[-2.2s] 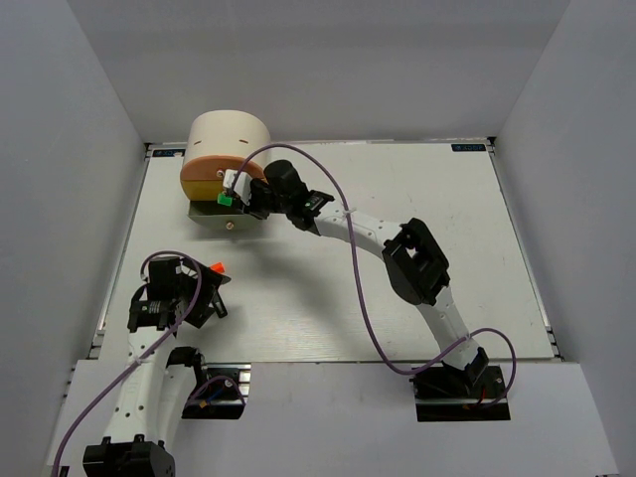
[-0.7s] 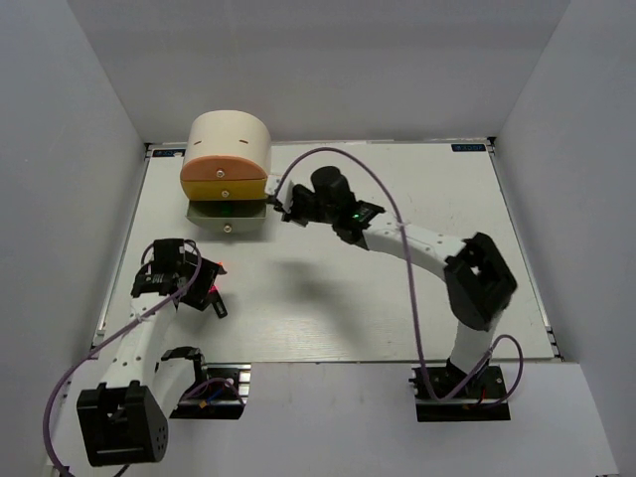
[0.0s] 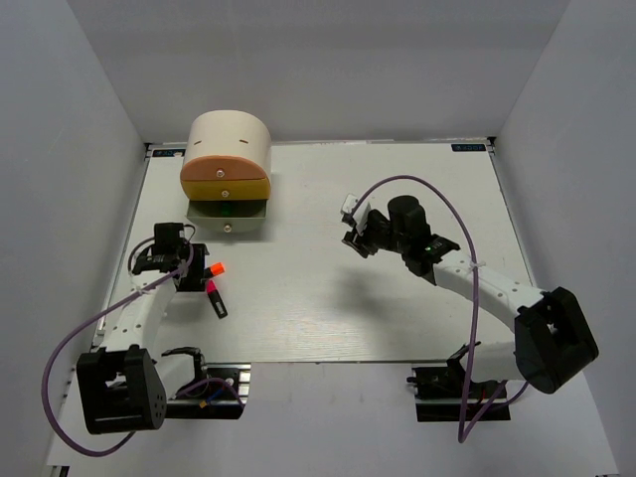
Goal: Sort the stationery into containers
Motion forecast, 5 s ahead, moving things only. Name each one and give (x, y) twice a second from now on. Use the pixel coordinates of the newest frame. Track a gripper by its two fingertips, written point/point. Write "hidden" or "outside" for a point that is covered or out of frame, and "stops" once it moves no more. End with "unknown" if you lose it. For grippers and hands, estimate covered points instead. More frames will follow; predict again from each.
orange highlighter: (206, 272) (206, 272) (205, 270) (206, 262) (213, 243) stops
robot's left gripper: (205, 279)/(206, 255) (212, 282)/(211, 261) (214, 278)/(213, 265) (212, 265)/(211, 256) (214, 226)/(214, 225) (214, 240)/(214, 224) (217, 264)/(218, 245) (218, 255)/(219, 237) (218, 251)/(219, 232) (219, 255)/(220, 236) (219, 254)/(220, 237)
robot's right gripper: (342, 240)/(349, 225) (354, 242)/(361, 228) (356, 242)/(364, 228) (358, 244)/(366, 230) (357, 245)/(365, 231) (359, 250)/(367, 236) stops

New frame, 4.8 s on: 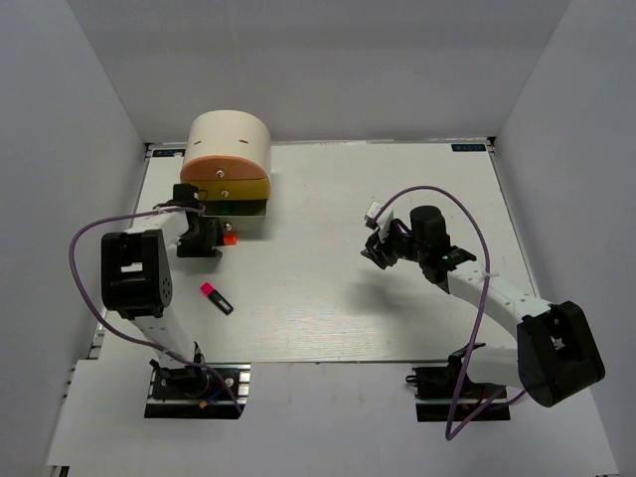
orange highlighter: (218, 241) (216, 250) (217, 263) (213, 229) (218, 207) (237, 212) stops
robot's left gripper: (219, 254)/(220, 236) (218, 261)/(220, 246) (219, 270)/(221, 261) (216, 226)/(218, 217) (223, 211)/(224, 202) (222, 210)/(225, 189) (216, 204)/(217, 198) (183, 279)/(195, 259) (159, 312)/(170, 289) (163, 313)/(175, 290) (164, 313)/(175, 290)
robot's right gripper: (361, 251)/(369, 238) (362, 251)/(370, 238) (362, 251)/(370, 237) (362, 251)/(370, 237) (362, 251)/(369, 238) (361, 254)/(368, 240) (345, 261)/(353, 234) (260, 261)/(261, 259) (216, 311)/(227, 287) (213, 298)/(221, 285) (210, 308)/(215, 299)

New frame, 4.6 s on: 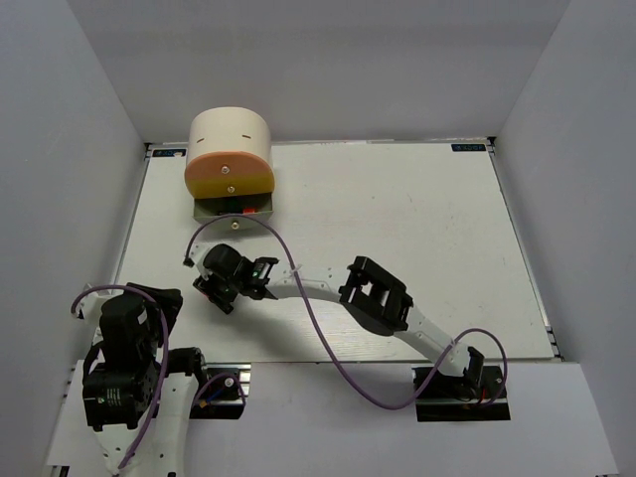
pink highlighter: (217, 298) (221, 301) (249, 259) (251, 217) (249, 204) (255, 230) (263, 256) stops
robot's left gripper: (164, 313)/(175, 290) (165, 313)/(176, 290) (185, 306)/(193, 293) (207, 297)/(215, 285) (209, 294)/(217, 282) stops
robot's right gripper: (211, 300)/(219, 288) (216, 305)/(221, 297) (258, 257)/(263, 248) (253, 209)/(256, 199) (250, 206)/(251, 196) (248, 211)/(251, 190) (253, 208)/(254, 201) (265, 254)/(261, 236) (272, 266)/(268, 249) (270, 263)/(267, 249) (271, 266)/(269, 258)

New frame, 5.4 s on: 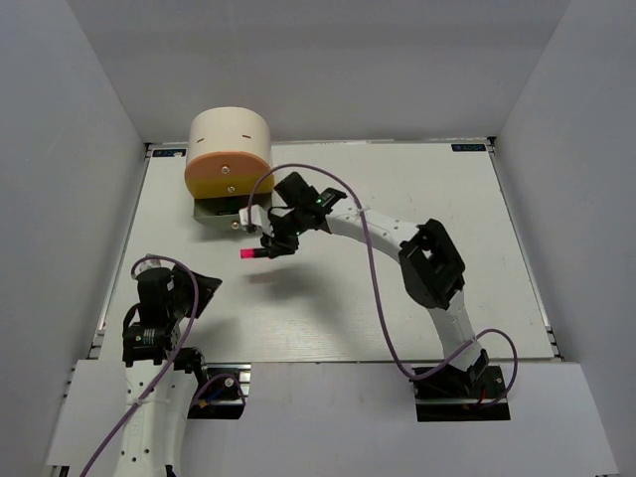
pink highlighter: (260, 252) (239, 193) (242, 198) (242, 203) (238, 207) (237, 207) hidden hidden hidden hidden hidden
grey-green drawer: (234, 211) (234, 211) (234, 211) (234, 211) (234, 211) (234, 211) (234, 210) (234, 207) (234, 200) stops
robot's left gripper: (211, 292)/(219, 280) (211, 289)/(219, 277) (211, 290)/(219, 278) (211, 290)/(218, 278) (211, 290)/(218, 278) (212, 289)/(220, 277) (212, 291)/(220, 279) (213, 292)/(221, 279) (212, 291)/(221, 278) (212, 291)/(221, 277) (216, 276)/(232, 255)
robot's right gripper: (269, 256)/(268, 248) (247, 198)/(248, 189) (249, 196)/(250, 187) (252, 201)/(253, 191) (257, 210)/(259, 197) (240, 204)/(240, 204) (251, 230)/(251, 230) (254, 222)/(254, 222) (247, 205)/(247, 205) (250, 206)/(250, 206) (285, 212)/(296, 188)

